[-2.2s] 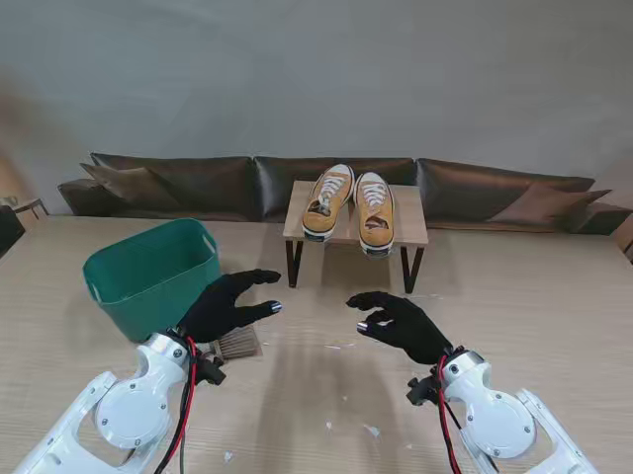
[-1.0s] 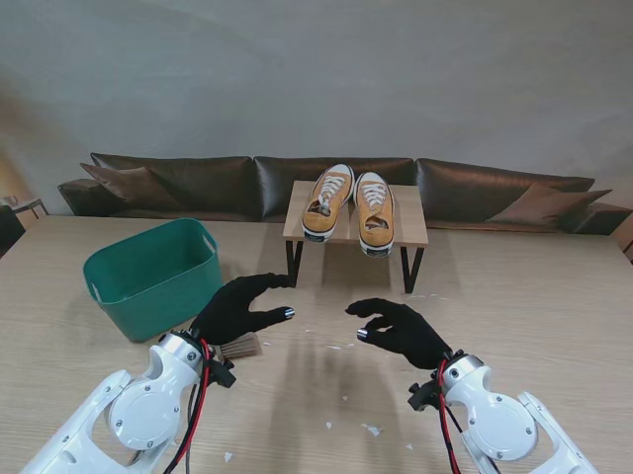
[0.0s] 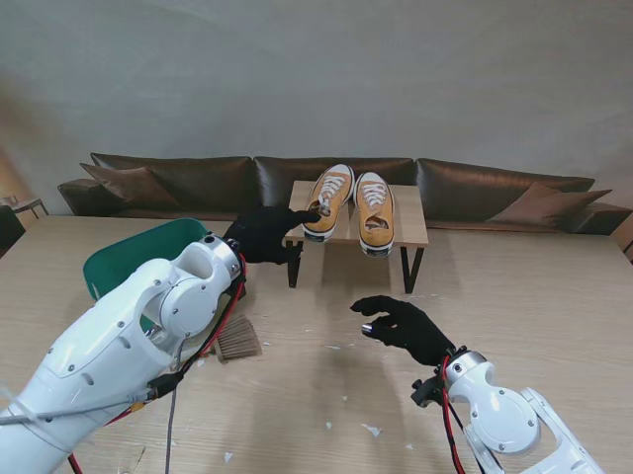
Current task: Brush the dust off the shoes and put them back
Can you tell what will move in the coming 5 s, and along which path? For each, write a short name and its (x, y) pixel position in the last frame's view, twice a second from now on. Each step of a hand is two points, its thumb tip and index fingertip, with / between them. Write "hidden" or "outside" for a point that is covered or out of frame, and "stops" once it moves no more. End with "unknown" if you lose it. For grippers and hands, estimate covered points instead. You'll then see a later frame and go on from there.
yellow canvas sneaker: (328, 202) (328, 202) (328, 202) (329, 204) (328, 206) (318, 206) (306, 218) (301, 257) (305, 292) (311, 310) (313, 323)
left hand: (299, 252)/(319, 216) (306, 246)/(323, 214) (312, 244)/(324, 213) (315, 244)/(323, 215) (315, 244)/(321, 215) (308, 242)/(313, 211) (297, 253)/(301, 219) (288, 293)/(296, 255) (291, 327)/(301, 289) (300, 339)/(311, 306) (302, 359)/(310, 326)

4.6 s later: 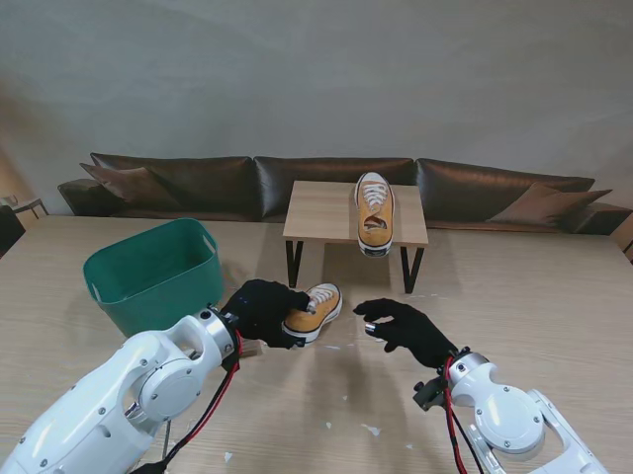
yellow canvas sneaker: (313, 313) (313, 326) (312, 336) stops
left hand: (302, 342)/(313, 309) (302, 364)/(309, 331) (299, 381)/(307, 353) (291, 381)/(302, 360) (286, 351)/(295, 329) (283, 323)/(286, 296) (265, 317)/(266, 290) (259, 316)/(259, 290) (263, 318)/(262, 293) stops
right hand: (366, 328)/(354, 311) (366, 328)/(354, 311) (365, 328)/(353, 313) (365, 329)/(352, 314) (365, 328)/(352, 314) (367, 326)/(356, 310) (376, 312)/(370, 292) (384, 287)/(381, 256) (378, 259)/(380, 221) (375, 251)/(379, 216) (373, 251)/(376, 220)

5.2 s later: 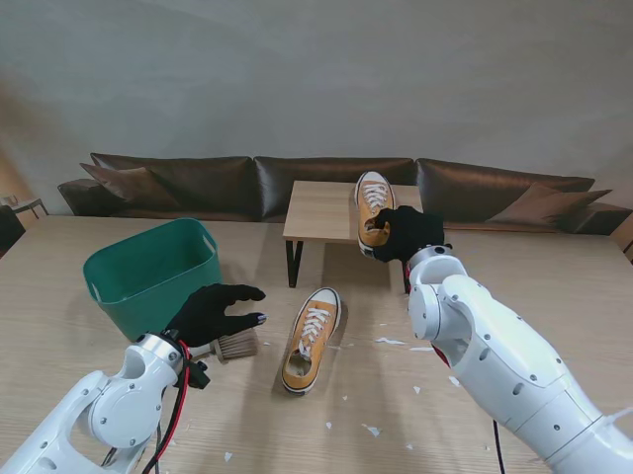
yellow canvas sneaker: (375, 214) (376, 213) (378, 211) (381, 211) (385, 211) (383, 227) (372, 269) (362, 310) (363, 321) (362, 328) (359, 335)
right hand: (372, 253)/(374, 223) (369, 254)/(368, 225) (370, 252)/(366, 221) (372, 251)/(368, 219) (374, 250)/(370, 217) (372, 267)/(369, 232) (364, 311)/(362, 273) (356, 355)/(356, 314) (354, 358)/(355, 320) (350, 365)/(349, 331) (347, 381)/(343, 352)

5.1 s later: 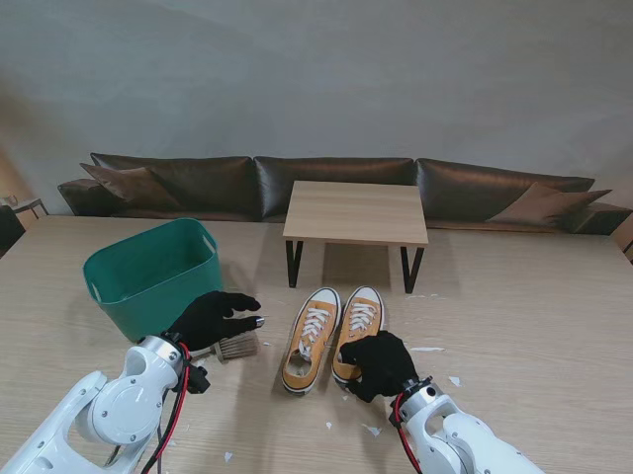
small hand brush: (218, 344) (218, 344) (218, 344) (218, 344) (218, 344) (218, 344) (218, 344) (217, 344) (218, 346) (225, 346) (232, 345)
left hand: (263, 321)/(260, 307) (262, 323)/(259, 308) (262, 323)/(258, 309) (260, 326)/(256, 311) (242, 333)/(236, 315) (212, 343)/(205, 320) (211, 353)/(207, 329) (211, 357)/(209, 335) (213, 357)/(217, 331) (220, 357)/(224, 329) (228, 354)/(230, 326)
right hand: (346, 384)/(342, 356) (351, 387)/(342, 362) (343, 359)/(337, 334) (358, 331)/(355, 306) (363, 328)/(361, 305) (362, 328)/(360, 305) stops

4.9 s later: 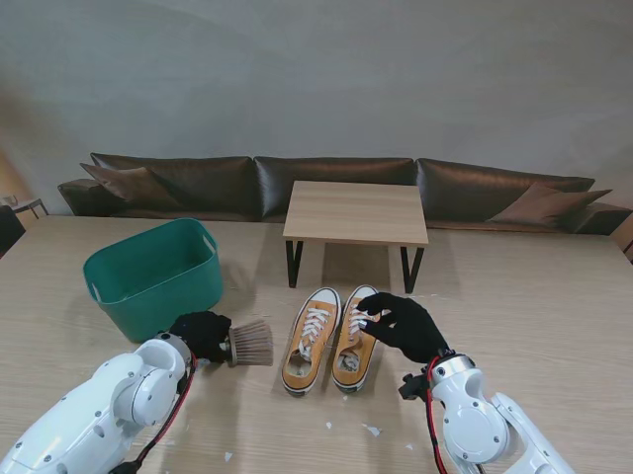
small hand brush: (230, 346) (238, 340) (237, 328) (273, 317) (294, 308) (273, 316) (267, 309) (290, 303) (285, 312) (255, 315) (290, 310)
left hand: (226, 356)/(229, 328) (235, 342)/(233, 320) (236, 337)/(230, 315) (271, 327)/(264, 307) (292, 316)/(285, 297) (271, 324)/(266, 305) (264, 317)/(257, 299) (288, 312)/(281, 293) (283, 321)/(277, 302) (253, 325)/(247, 306) (286, 320)/(281, 300)

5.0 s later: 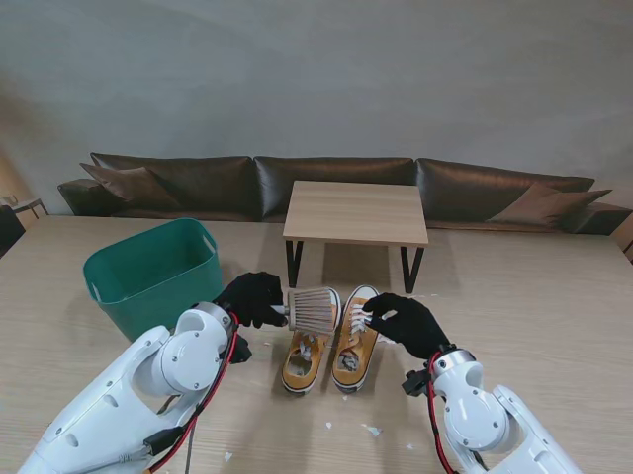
small hand brush: (290, 310) (327, 310) (335, 306) (321, 305) (305, 305) (321, 304) (327, 304) (297, 307) (269, 307) (238, 319) (207, 330)
left hand: (286, 320)/(281, 300) (322, 319)/(318, 299) (329, 313)/(329, 294) (317, 313)/(317, 293) (301, 312)/(300, 293) (316, 311)/(315, 292) (322, 311)/(321, 292) (294, 315)/(291, 296) (267, 316)/(263, 296) (235, 328)/(231, 307) (203, 340)/(199, 318)
right hand: (365, 320)/(363, 308) (377, 308)/(376, 297) (381, 304)/(380, 294) (381, 304)/(380, 294) (380, 305)/(379, 295) (380, 305)/(379, 295) (380, 305)/(379, 295) (380, 305)/(379, 296) (383, 307)/(382, 298) (382, 309)/(380, 301) (380, 312)/(379, 303)

